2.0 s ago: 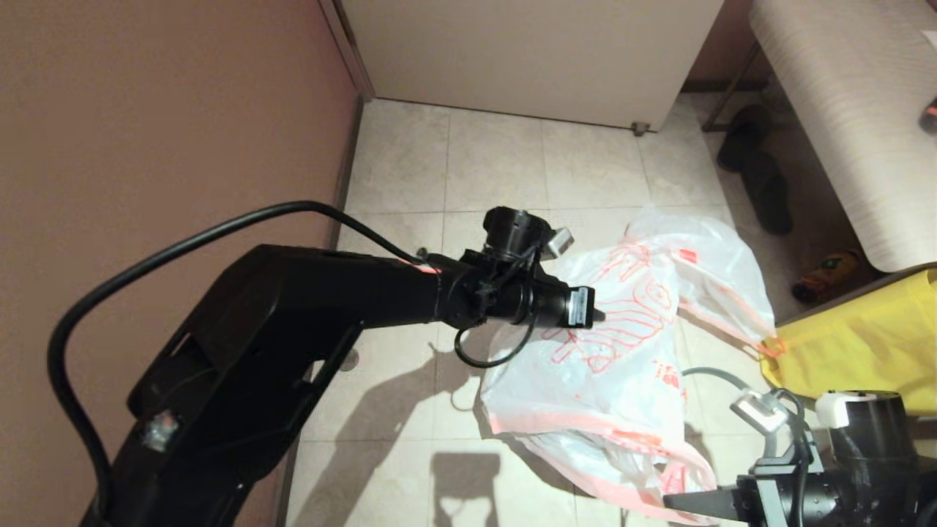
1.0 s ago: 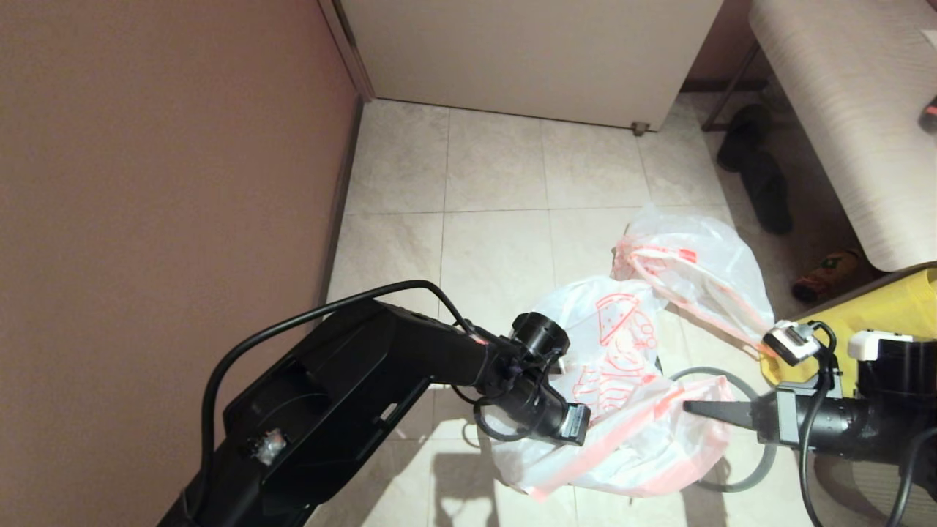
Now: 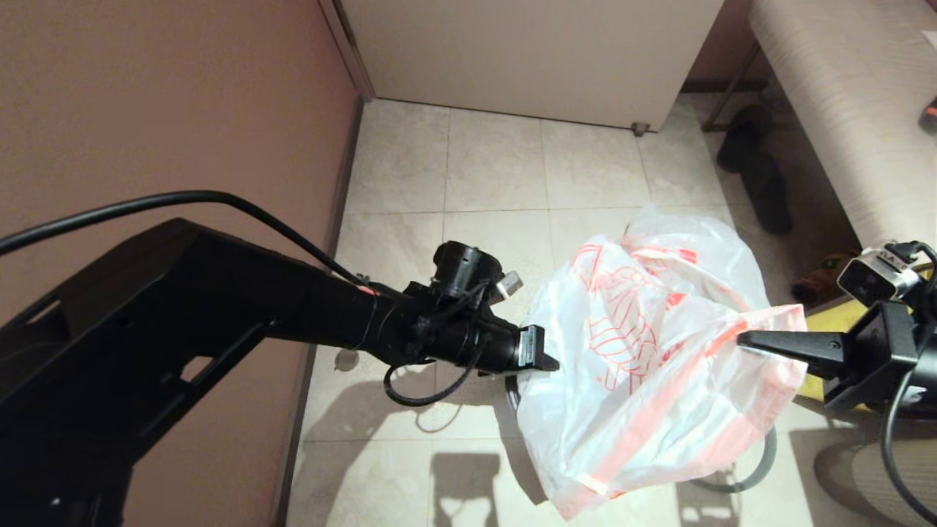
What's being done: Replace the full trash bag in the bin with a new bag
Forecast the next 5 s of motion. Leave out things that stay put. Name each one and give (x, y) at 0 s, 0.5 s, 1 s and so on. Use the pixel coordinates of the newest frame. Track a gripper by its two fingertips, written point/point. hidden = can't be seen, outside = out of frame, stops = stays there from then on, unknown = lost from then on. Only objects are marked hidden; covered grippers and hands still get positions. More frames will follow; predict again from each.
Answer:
white trash bag with red drawstring: (647, 373) (669, 410) (691, 446) (677, 446) (642, 423) (621, 414) (586, 414) (587, 408) stops
robot's left gripper: (554, 367)/(555, 366) (565, 283)/(566, 283) (565, 247)/(566, 247) (563, 267)/(563, 267) (586, 362)/(587, 362) (570, 412)/(570, 413) (551, 415)/(551, 415) (521, 355)/(521, 355) (510, 341)/(511, 341) (503, 321)/(503, 321) (502, 324)/(502, 324)
robot's right gripper: (735, 335)/(735, 336) (733, 411)/(732, 412) (817, 476)/(815, 477) (798, 409)/(796, 410) (705, 332)/(704, 333) (644, 275)/(643, 275) (607, 281)/(607, 282) (624, 263)/(624, 264) (624, 278)/(625, 278) (630, 279)/(630, 279) (611, 306)/(611, 307)

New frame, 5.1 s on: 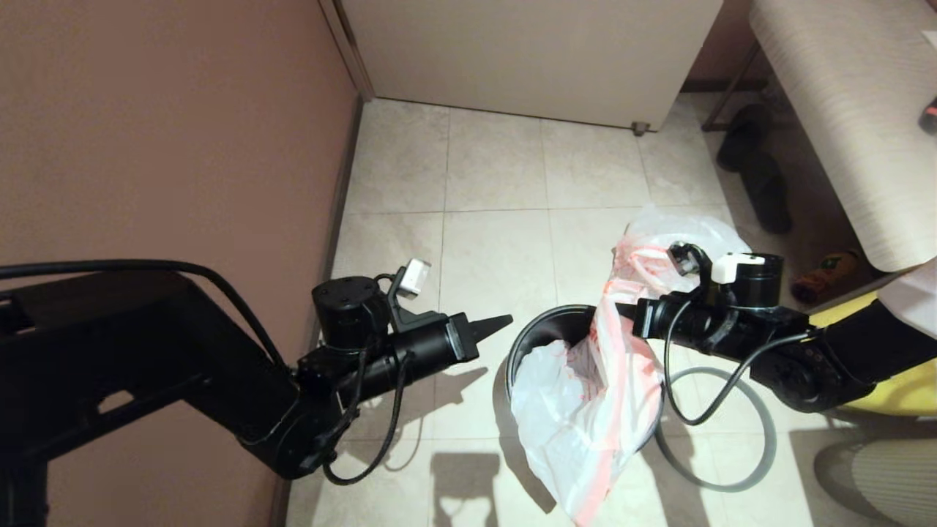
white trash bag with red drawstring: (589, 403) (587, 405) (593, 398) (592, 398) (591, 398) (588, 396) (583, 393) (578, 390) (574, 390) (569, 385) (566, 381)
robot's left gripper: (507, 318)/(508, 318) (539, 317)/(540, 317) (561, 332)/(562, 332) (564, 340)/(568, 340) (567, 355)/(608, 364) (555, 351)/(608, 374) (550, 330)/(605, 354) (511, 316)/(561, 335) (526, 317)/(530, 319) (512, 310)/(513, 310) (510, 301)/(511, 301)
robot's right gripper: (609, 304)/(610, 304) (597, 308)/(598, 308) (619, 286)/(620, 286) (616, 288)/(617, 288) (609, 297)/(610, 297) (604, 301)/(605, 301) (607, 300)/(607, 300) (610, 298)/(611, 298) (610, 299)/(610, 299) (613, 306)/(614, 306) (620, 302)/(620, 302)

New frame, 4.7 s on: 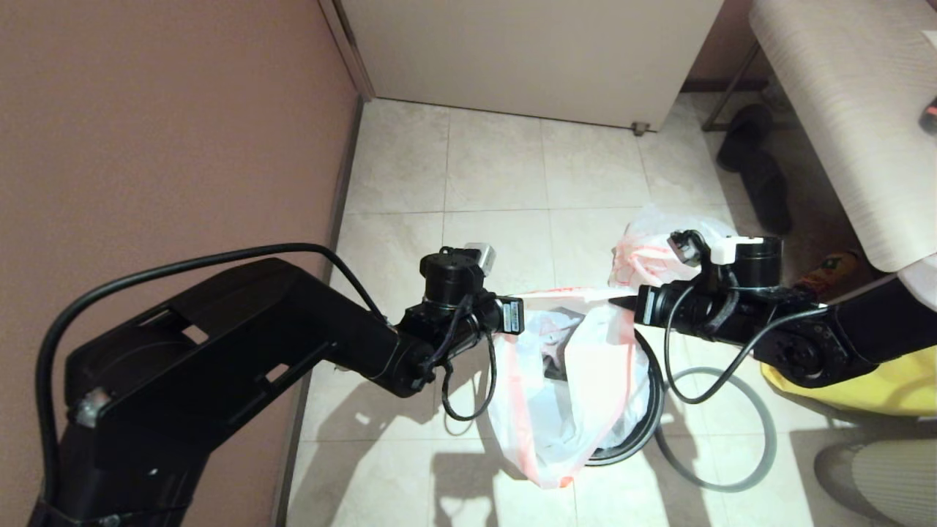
white trash bag with red drawstring: (567, 381) (566, 381) (565, 381) (576, 359) (577, 381) (575, 401) (577, 407) (579, 413) (579, 416) (564, 405) (564, 405)
black round trash bin: (580, 385) (580, 385) (580, 385) (580, 385) (580, 386) (578, 406) (581, 413) (583, 419) (583, 423) (570, 411) (570, 411)
robot's left gripper: (511, 299)/(512, 299) (508, 308)/(509, 309) (497, 304)/(498, 304) (497, 305)/(498, 305) (508, 336)/(509, 337) (508, 363)/(509, 363) (519, 371)/(519, 372) (511, 369)/(517, 371) (496, 357)/(528, 365) (486, 333)/(530, 343) (507, 320)/(530, 327)
robot's right gripper: (615, 296)/(616, 296) (627, 306)/(627, 306) (636, 303)/(637, 303) (639, 304)/(640, 304) (637, 327)/(638, 327) (634, 347)/(635, 347) (633, 347)/(634, 347) (630, 344)/(638, 343) (630, 344)/(662, 337) (620, 341)/(662, 330) (638, 320)/(651, 319)

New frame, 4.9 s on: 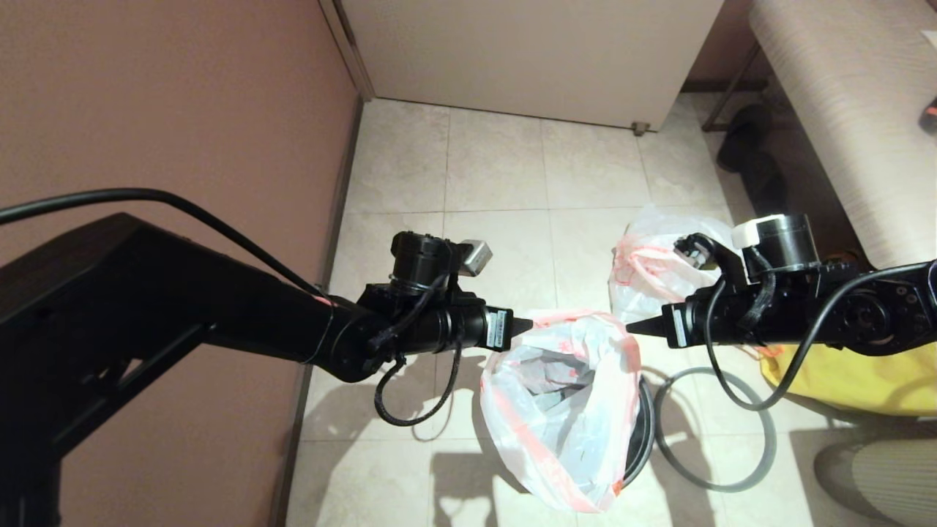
white trash bag with red drawstring: (564, 405) (564, 405) (564, 405) (564, 405) (564, 406) (566, 407) (566, 407) (565, 407) (566, 412) (568, 426) (563, 416)
black round trash bin: (570, 411) (570, 411) (570, 411) (570, 411) (570, 411) (570, 411) (570, 411) (570, 411) (570, 418) (570, 433) (566, 423)
robot's left gripper: (500, 319)/(528, 325) (524, 341)/(525, 341) (508, 329)/(531, 350) (507, 323)/(545, 354) (519, 335)/(561, 372) (504, 324)/(547, 357) (507, 339)/(550, 374) (511, 351)/(551, 393) (513, 362)/(535, 384) (526, 368)/(529, 371) (522, 362)/(525, 365)
robot's right gripper: (631, 324)/(654, 321) (667, 278)/(668, 278) (679, 260)/(679, 260) (681, 258)/(682, 259) (681, 257)/(682, 258) (682, 256)/(683, 256) (682, 256)/(683, 256) (685, 255)/(686, 255) (680, 256)/(681, 256) (660, 268)/(661, 269) (656, 271)/(657, 272)

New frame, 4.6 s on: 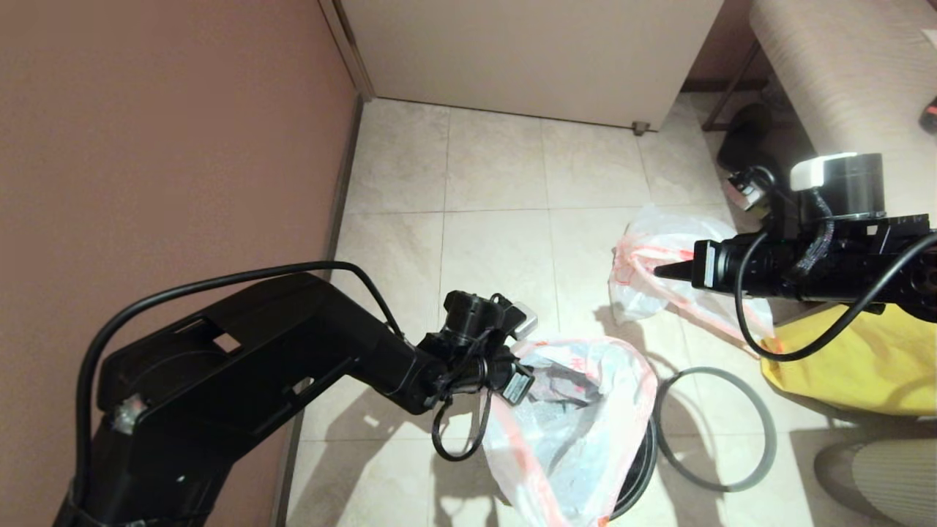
white trash bag with red drawstring: (568, 429) (562, 413) (555, 398) (551, 385) (552, 384) (552, 383) (550, 383) (548, 382) stops
black round trash bin: (570, 436) (565, 420) (561, 404) (558, 390) (558, 388) (556, 386) (554, 385) (552, 384) (550, 385) stops
robot's left gripper: (525, 367)/(529, 370) (515, 357)/(519, 360) (498, 336)/(501, 338) (504, 335)/(508, 337) (506, 333)/(510, 335) (506, 335)/(510, 337) (506, 336)/(510, 338) (504, 332)/(507, 334) stops
robot's right gripper: (659, 269)/(660, 269) (653, 274)/(654, 274) (617, 313)/(618, 313) (602, 296)/(604, 296) (613, 305)/(614, 305) (615, 305)/(616, 305) (595, 296)/(596, 296) (590, 304)/(591, 304) (589, 307)/(590, 306) (586, 313)/(587, 313) (599, 343)/(599, 343)

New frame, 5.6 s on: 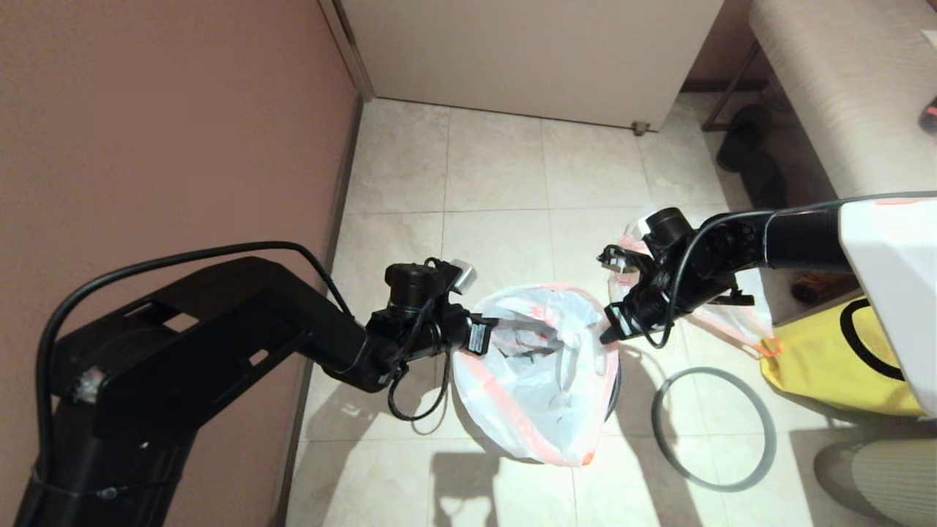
white trash bag with red drawstring: (536, 373) (537, 371) (537, 366) (537, 366) (537, 369) (533, 375) (522, 370) (525, 353) (528, 337) (524, 319) (524, 321)
black round trash bin: (540, 375) (540, 373) (539, 370) (539, 370) (539, 371) (535, 377) (525, 370) (529, 356) (533, 342) (530, 324) (530, 326)
robot's left gripper: (491, 319)/(495, 321) (492, 318)/(496, 320) (491, 317)/(495, 318) (492, 317)/(496, 319) (492, 317)/(495, 319) (491, 317)/(495, 319) (486, 302)/(490, 304) (483, 305)/(487, 306) (483, 297)/(487, 298) (478, 287)/(482, 288) (477, 288)/(481, 289)
robot's right gripper: (605, 338)/(605, 338) (597, 313)/(598, 313) (603, 293)/(604, 293) (603, 302)/(604, 301) (602, 310)/(603, 310) (603, 333)/(604, 332) (595, 353)/(596, 353) (590, 337)/(591, 337) (620, 312)/(621, 312) (606, 323)/(616, 325) (572, 325)/(602, 330)

